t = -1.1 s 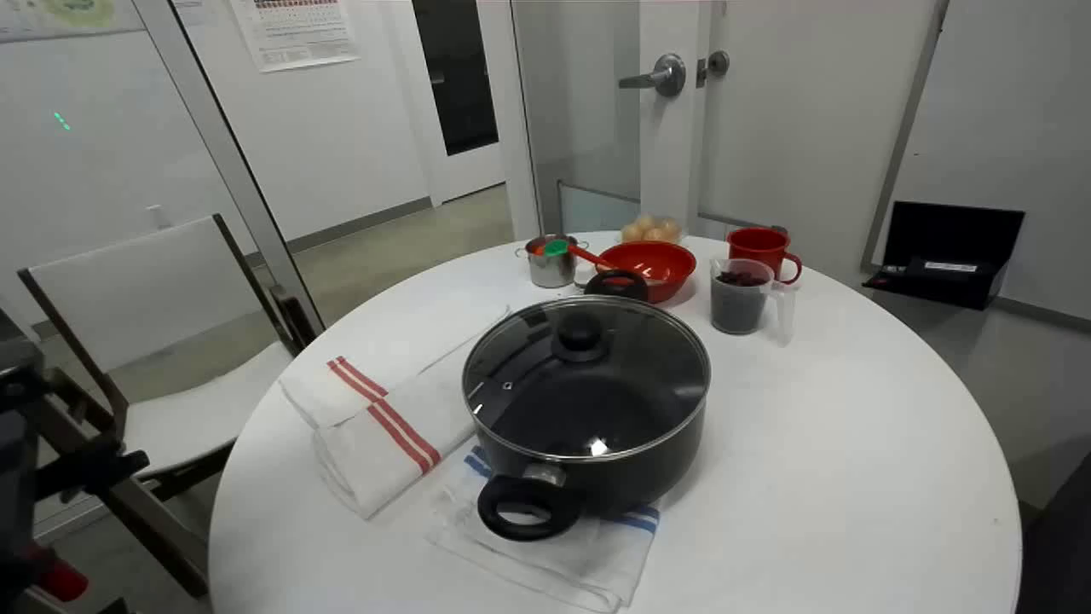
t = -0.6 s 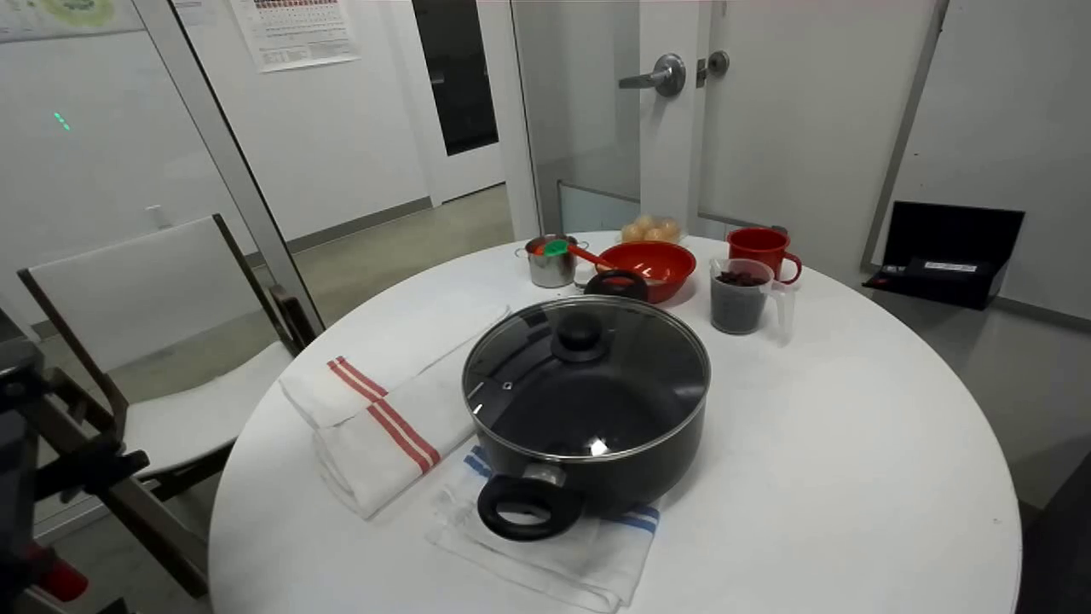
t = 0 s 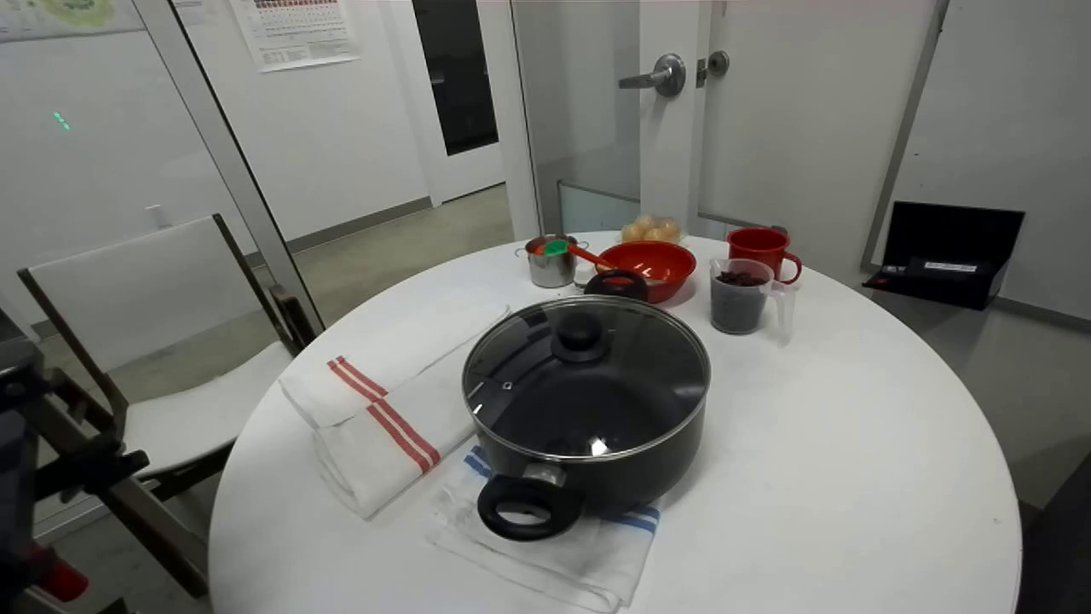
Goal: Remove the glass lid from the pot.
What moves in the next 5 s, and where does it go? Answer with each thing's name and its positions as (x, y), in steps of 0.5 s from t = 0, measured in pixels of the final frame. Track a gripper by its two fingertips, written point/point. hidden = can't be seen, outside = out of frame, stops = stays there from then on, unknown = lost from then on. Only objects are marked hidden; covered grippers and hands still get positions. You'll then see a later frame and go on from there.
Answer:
glass lid with black knob: (585, 373) (585, 373) (585, 373) (585, 373) (585, 373) (585, 373) (585, 373) (587, 372) (589, 362) (589, 343) (565, 271)
gripper: outside outside (560, 99)/(461, 94) (597, 210)/(507, 188) (614, 287)/(532, 258) (626, 338)/(545, 309) (627, 352)/(548, 325) (618, 356)/(557, 335) (604, 346)/(562, 332) (604, 316)/(562, 303) (580, 234)/(537, 227)

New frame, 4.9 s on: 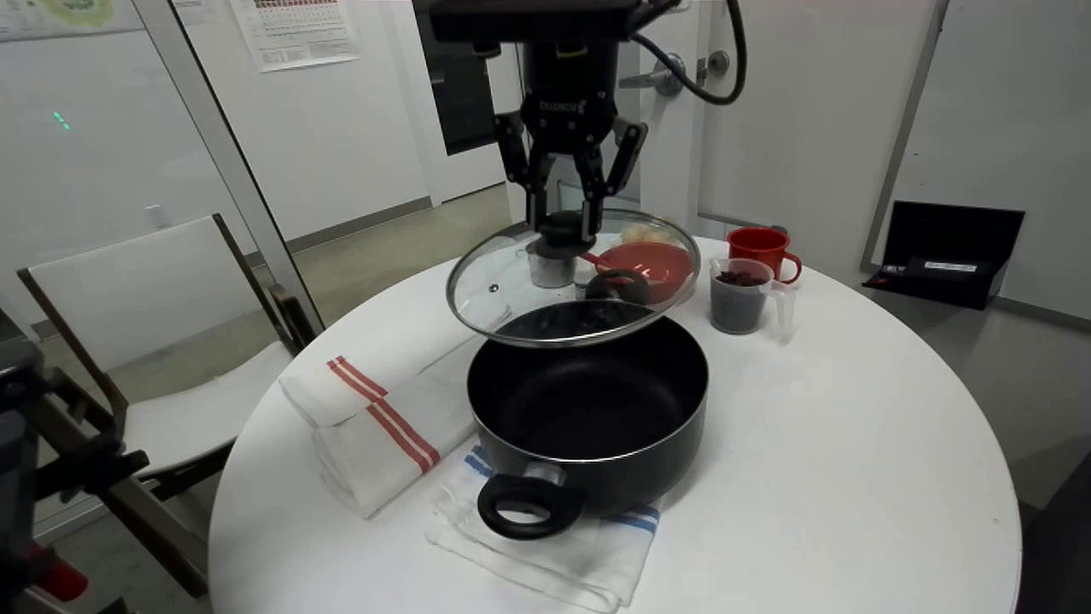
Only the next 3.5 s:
glass lid with black knob: (573, 276) (515, 242) (474, 237) (477, 281) (480, 309) (477, 325) (474, 333) (475, 338)
gripper: (586, 241)/(543, 234) (530, 211)/(490, 208) (489, 212)/(454, 209) (491, 260)/(458, 257) (494, 289)/(464, 286) (491, 308)/(462, 304) (490, 314)/(460, 310) (490, 317)/(456, 312)

